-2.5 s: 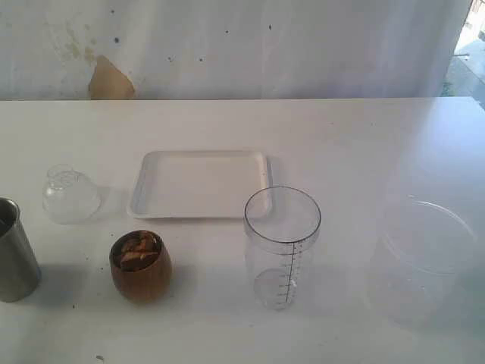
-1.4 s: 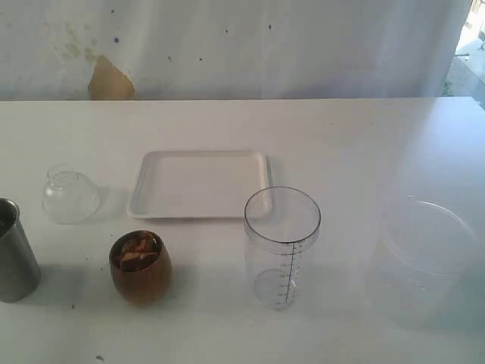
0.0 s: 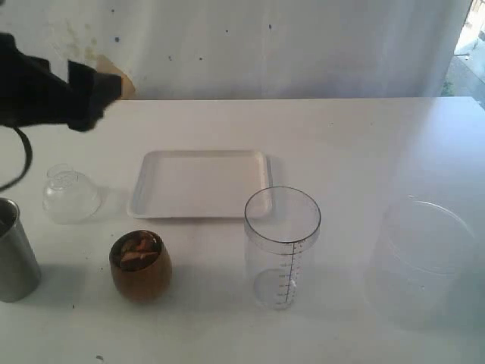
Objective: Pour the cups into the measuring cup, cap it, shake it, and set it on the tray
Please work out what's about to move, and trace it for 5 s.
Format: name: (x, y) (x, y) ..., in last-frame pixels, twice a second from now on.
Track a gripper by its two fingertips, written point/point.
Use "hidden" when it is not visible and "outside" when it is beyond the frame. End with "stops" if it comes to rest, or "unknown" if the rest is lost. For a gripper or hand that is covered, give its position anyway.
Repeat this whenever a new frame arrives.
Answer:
robot's left gripper: (53, 69)/(120, 86) (121, 165)/(176, 186) (117, 164)/(182, 196) (136, 218)/(195, 249) (127, 229)/(186, 254) (132, 223)/(191, 246) (109, 212)/(172, 240) (93, 225)/(157, 254) (102, 227)/(164, 256) (105, 240)/(166, 269) (110, 251)/(170, 278)

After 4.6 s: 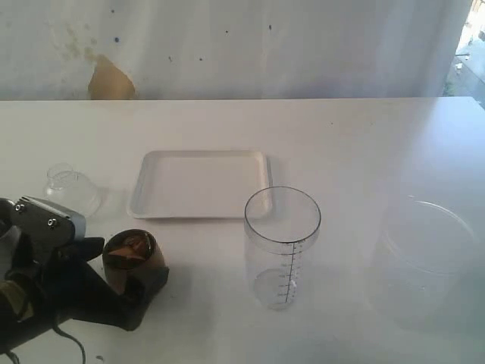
robot's left gripper: (106, 243)/(166, 272) (111, 253)/(170, 279) (107, 258)/(166, 282) (102, 274)/(162, 297) stops

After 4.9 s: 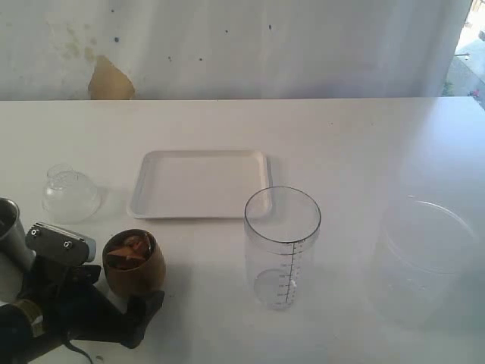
brown wooden cup: (135, 265) (135, 265) (135, 265) (135, 265) (135, 265) (142, 259) (160, 235) (169, 192) (184, 158) (210, 143) (236, 127)
brown and gold pieces: (130, 252) (130, 252) (130, 252) (130, 252) (130, 252) (139, 246) (158, 224) (167, 184) (182, 151) (210, 137) (238, 123)
robot's left gripper: (102, 272)/(162, 296) (111, 251)/(171, 272) (113, 257)/(173, 277) (120, 259)/(178, 278) (123, 254)/(181, 273) (136, 255)/(193, 273) (159, 250)/(199, 274) (165, 181)/(206, 216) (184, 135)/(227, 172) (208, 145)/(247, 185) (233, 116)/(269, 155)

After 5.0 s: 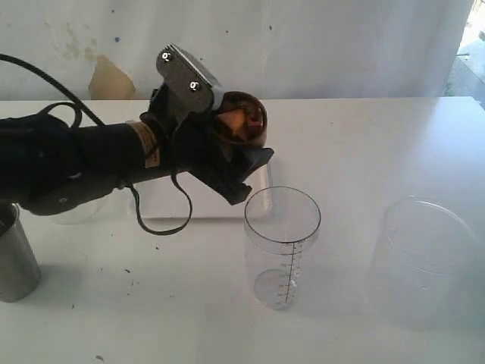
brown wooden cup: (236, 127) (260, 127) (266, 135) (271, 136) (278, 139) (282, 152) (287, 147) (290, 149) (296, 151) (294, 150) (292, 149)
brown and gold pieces: (238, 123) (264, 128) (272, 138) (277, 140) (284, 147) (288, 163) (290, 162) (292, 167) (296, 184) (288, 221) (280, 259)
robot's left gripper: (233, 116)/(269, 155) (262, 100)/(288, 151) (275, 105)/(280, 166) (282, 101)/(285, 163) (293, 97)/(289, 161) (302, 118)/(290, 176) (313, 108)/(292, 161) (323, 117)/(298, 167) (323, 111)/(292, 153) (331, 87)/(305, 135) (329, 93)/(301, 139)

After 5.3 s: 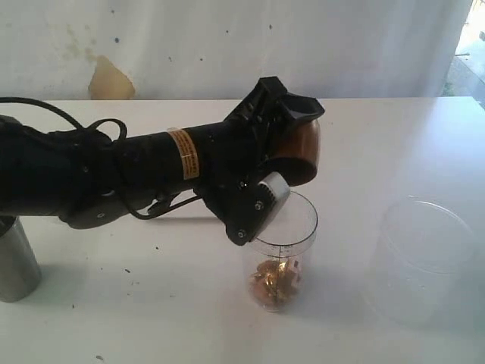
brown wooden cup: (290, 148) (289, 162) (293, 148) (271, 99) (255, 67) hidden hidden hidden (0, 174) stops
robot's left gripper: (318, 111)/(290, 156) (320, 130)/(285, 163) (323, 109)/(295, 152) (292, 67)/(309, 136) outside/(216, 16) outside outside outside/(13, 164) outside/(23, 173) outside/(29, 165) outside/(7, 116)

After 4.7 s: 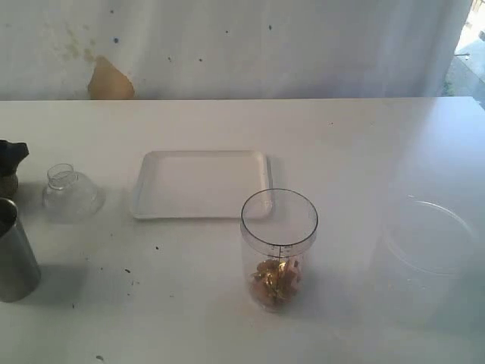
robot's left gripper: outside/(26, 147) outside/(15, 103) outside/(1, 122) outside/(10, 218) outside/(15, 247) outside/(13, 230) outside/(16, 247) outside/(26, 250) outside/(26, 243) outside/(17, 234) outside/(12, 219)

